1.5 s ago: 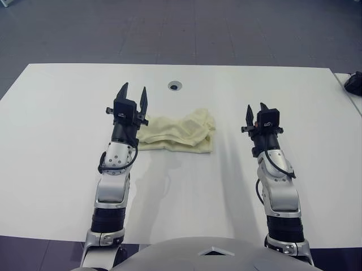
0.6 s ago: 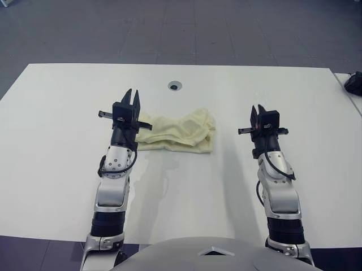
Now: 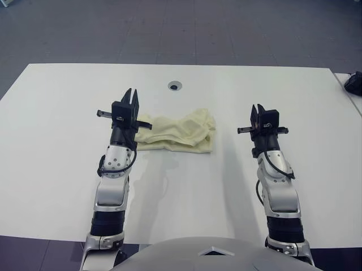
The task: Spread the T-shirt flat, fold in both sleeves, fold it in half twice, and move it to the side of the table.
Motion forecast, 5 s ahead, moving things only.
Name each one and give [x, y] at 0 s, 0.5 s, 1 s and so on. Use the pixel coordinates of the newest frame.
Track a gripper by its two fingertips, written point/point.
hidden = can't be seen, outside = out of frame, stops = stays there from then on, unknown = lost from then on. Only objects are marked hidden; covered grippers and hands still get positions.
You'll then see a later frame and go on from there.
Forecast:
pale yellow T-shirt: [171, 133] [171, 133] [171, 133] [188, 134] [207, 138] stops
left gripper: [131, 88]/[136, 89] [119, 94]/[130, 97] [107, 101]/[124, 106] [128, 111]/[150, 127] [144, 109]/[168, 126] [144, 105]/[168, 124] [144, 100]/[168, 122] [150, 99]/[170, 123] [177, 110]/[185, 142] [187, 126]/[188, 147] [189, 129]/[188, 141]
right gripper: [258, 103]/[253, 104] [260, 103]/[251, 105] [262, 103]/[249, 106] [267, 103]/[239, 110] [270, 118]/[244, 143] [256, 123]/[238, 144] [243, 128]/[233, 146] [231, 130]/[228, 143] [230, 117]/[229, 124] [228, 111]/[228, 118] [230, 114]/[229, 120]

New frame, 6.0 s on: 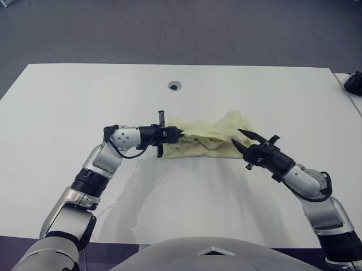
pale yellow T-shirt: [207, 138] [207, 137] [206, 136] [206, 134] [206, 134] [205, 127] [204, 109] [201, 66] [199, 95] [201, 159] [201, 174]
left gripper: [184, 131]/[184, 135] [184, 126]/[185, 130] [185, 124]/[186, 128] [185, 125]/[186, 130] [185, 126]/[185, 130] [179, 103]/[180, 107] [175, 66]/[175, 70] [172, 16]/[172, 20] [167, 76]/[165, 81] [168, 193]/[167, 199] [169, 181]/[171, 192]
right gripper: [238, 129]/[231, 138] [242, 130]/[234, 149] [241, 124]/[232, 148] [236, 123]/[230, 143] [233, 127]/[232, 139] [239, 103]/[240, 111] [239, 61]/[239, 67] [248, 14]/[246, 20] [248, 85]/[247, 92] [255, 192]/[256, 201] [255, 177]/[250, 190]

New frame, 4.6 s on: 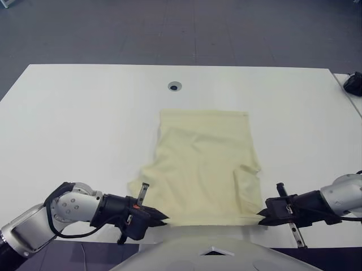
pale yellow T-shirt: [201, 172] [201, 174] [200, 176] [199, 173] [196, 167] [196, 165] [196, 165] [197, 165] [200, 162] [201, 153] [201, 153]
left gripper: [169, 218]/[167, 224] [169, 171]/[171, 184] [169, 125]/[175, 145] [167, 94]/[176, 118] [164, 84]/[175, 109] [161, 74]/[176, 101] [150, 76]/[174, 104] [157, 95]/[178, 120] [166, 108]/[183, 128] [156, 103]/[174, 123] [116, 119]/[136, 143]
right gripper: [257, 214]/[258, 223] [255, 167]/[249, 181] [253, 121]/[239, 140] [251, 90]/[233, 112] [252, 90]/[232, 111] [264, 102]/[237, 120] [286, 122]/[252, 141] [277, 152]/[251, 171] [306, 160]/[272, 177] [333, 129]/[288, 146] [318, 151]/[286, 173]

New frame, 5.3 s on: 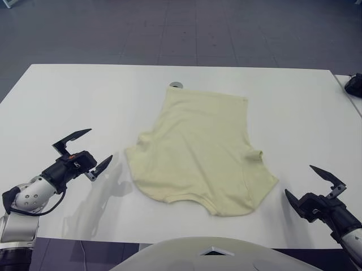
left gripper: [92, 129]/[113, 155] [93, 143]/[114, 145] [121, 151]/[127, 150] [138, 146]/[143, 146] [155, 141]/[159, 142] [169, 150]/[173, 154] [154, 144]/[164, 156] [136, 140]/[151, 158] [125, 147]/[142, 170] [125, 152]/[138, 179] [133, 153]/[141, 182]
right gripper: [309, 165]/[285, 189] [300, 180]/[272, 182] [273, 181]/[261, 178] [258, 172]/[249, 171] [243, 164]/[236, 164] [226, 164]/[222, 167] [239, 154]/[229, 163] [259, 147]/[242, 163] [262, 152]/[242, 176] [242, 163]/[228, 193] [245, 163]/[233, 194]

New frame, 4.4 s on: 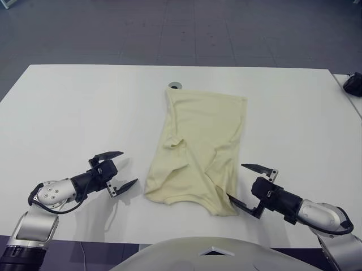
pale yellow T-shirt: [199, 150] [199, 150] [199, 150] [199, 151] [198, 152] [198, 152] [199, 155] [205, 170] stops
left gripper: [124, 152]/[138, 179] [131, 150]/[140, 181] [142, 165]/[145, 186] [149, 164]/[149, 186] [152, 162]/[150, 185] [154, 160]/[151, 184] [158, 155]/[152, 184] [158, 156]/[154, 185] [161, 161]/[155, 191] [162, 163]/[156, 193] [160, 183]/[155, 201]
right gripper: [241, 164]/[226, 193] [247, 159]/[234, 190] [238, 177]/[233, 208] [239, 181]/[232, 211] [252, 178]/[243, 205] [245, 178]/[240, 203] [228, 182]/[230, 208] [236, 202]/[242, 233] [237, 208]/[244, 240] [226, 198]/[230, 234] [229, 209]/[233, 232]

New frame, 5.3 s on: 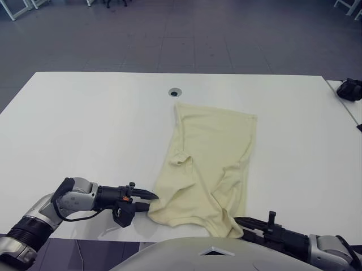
pale yellow T-shirt: [204, 170] [205, 170] [208, 154] [208, 168] [208, 157] [208, 147] [208, 137] stops
left gripper: [159, 198]/[155, 207] [159, 209]/[157, 212] [165, 184]/[162, 188] [169, 201]/[167, 207] [166, 166]/[167, 172] [162, 130]/[167, 138] [159, 95]/[167, 103] [178, 116]/[184, 130] [178, 112]/[187, 134] [172, 109]/[181, 137] [174, 121]/[183, 150]
right gripper: [233, 219]/[238, 232] [232, 221]/[235, 226] [242, 185]/[244, 193] [266, 184]/[268, 193] [258, 156]/[259, 163] [251, 128]/[250, 132] [244, 100]/[240, 102] [228, 109]/[224, 111] [230, 106]/[225, 107] [253, 82]/[234, 98] [245, 91]/[228, 113]

